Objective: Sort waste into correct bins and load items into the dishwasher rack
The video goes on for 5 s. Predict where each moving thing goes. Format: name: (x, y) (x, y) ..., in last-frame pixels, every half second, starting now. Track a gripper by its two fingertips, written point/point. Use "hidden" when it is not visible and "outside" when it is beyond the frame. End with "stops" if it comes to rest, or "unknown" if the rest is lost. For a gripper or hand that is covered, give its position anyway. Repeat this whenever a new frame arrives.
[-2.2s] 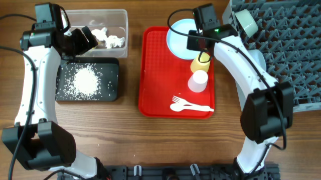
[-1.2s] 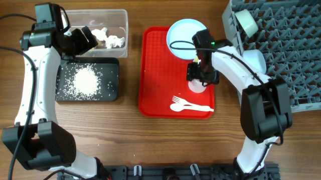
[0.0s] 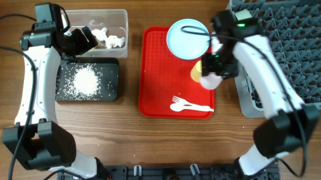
pale pink cup: (212, 80) (279, 75) (297, 82) (294, 88) (292, 92) (291, 94) (291, 94) (291, 94) hidden hidden hidden
yellow cup: (201, 71) (201, 71) (201, 71) (201, 71) (201, 71) (201, 71) (201, 71) (201, 71) (208, 69) (222, 65) (260, 71)
robot's right gripper: (204, 74)/(221, 75) (275, 66)/(292, 77) (297, 74)/(312, 87) (287, 80)/(302, 92) (287, 83)/(304, 97) (292, 76)/(312, 91) (196, 40)/(222, 42) (192, 70)/(211, 71) (194, 71)/(208, 72) (201, 66)/(217, 67) (275, 56)/(293, 65)

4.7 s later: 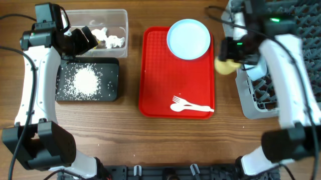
yellow cup: (227, 64) (282, 76) (315, 86) (320, 92) (318, 87) (313, 91) stops
light blue plate: (188, 39) (188, 39) (188, 39) (188, 39) (188, 39) (188, 39) (188, 39) (188, 39) (187, 39) (192, 30) (228, 13)
robot's right gripper: (221, 57)/(239, 59) (305, 64)/(320, 76) outside outside outside (314, 75)/outside (320, 25)/outside (198, 16)/(219, 23) (196, 46)/(207, 51) (203, 48)/(203, 48) outside

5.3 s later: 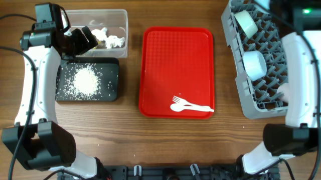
light blue plate: (268, 2) (293, 12) (294, 9) (289, 21) (279, 19) (270, 18) (264, 17) stops
white plastic fork: (190, 103) (190, 103) (190, 103) (190, 103) (190, 103) (190, 103) (190, 103) (190, 103) (190, 103) (190, 103) (191, 95)
white plastic spoon: (191, 108) (191, 108) (191, 108) (191, 108) (191, 108) (191, 108) (191, 108) (191, 108) (191, 108) (191, 108) (191, 99)
robot's right gripper: outside outside outside (320, 3)/outside (260, 17)/(287, 16) (179, 39)/(203, 31) (152, 73)/(176, 57) (191, 75)/(223, 65) (181, 111)/(200, 105) (184, 115)/(193, 115) (184, 102)/(193, 104)

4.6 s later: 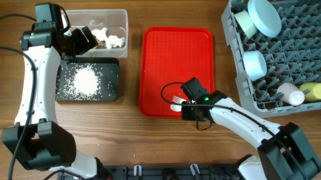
white plastic fork: (190, 103) (191, 93) (191, 89) (191, 86) (192, 79) (201, 41) (207, 16) stops
white plastic spoon: (191, 108) (191, 97) (191, 93) (191, 90) (192, 88) (191, 92) (194, 98) (195, 103) (196, 105) stops
robot's right gripper: (184, 114)/(193, 114) (184, 97)/(193, 99) (189, 88)/(199, 92) (186, 71)/(199, 74) (184, 87)/(198, 88) (183, 89)/(194, 86) (186, 100)/(197, 96) (189, 104)/(200, 100) (192, 103)/(205, 99) (196, 102)/(208, 105) (190, 108)/(202, 112)

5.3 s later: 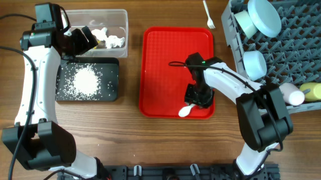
white plastic spoon: (193, 105) (194, 96) (226, 77) (287, 68) (292, 74) hidden hidden (291, 77) stops
robot's right gripper: (190, 104)/(199, 108) (192, 94)/(193, 94) (208, 60)/(208, 60) (296, 63)/(296, 63) (293, 61)/(303, 75) (253, 28)/(272, 36) (210, 9)/(226, 12) (206, 15)/(218, 18) (210, 24)/(218, 28) (211, 24)/(216, 27) (211, 25)/(215, 27)

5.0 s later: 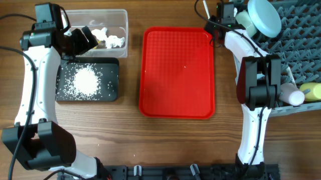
white plastic fork: (208, 15) (208, 15) (207, 15) (207, 15) (207, 15) (207, 15) (207, 15) (202, 13) (204, 13) (214, 9) (260, 37)
robot's right gripper: (211, 25)/(215, 27) (212, 24)/(214, 26) (212, 25)/(213, 25) (213, 21)/(214, 21) (205, 22)/(214, 25) (207, 21)/(214, 23) (205, 26)/(213, 28) (207, 26)/(211, 27) (209, 26)/(209, 26) (218, 15)/(218, 15) (261, 57)/(261, 57)

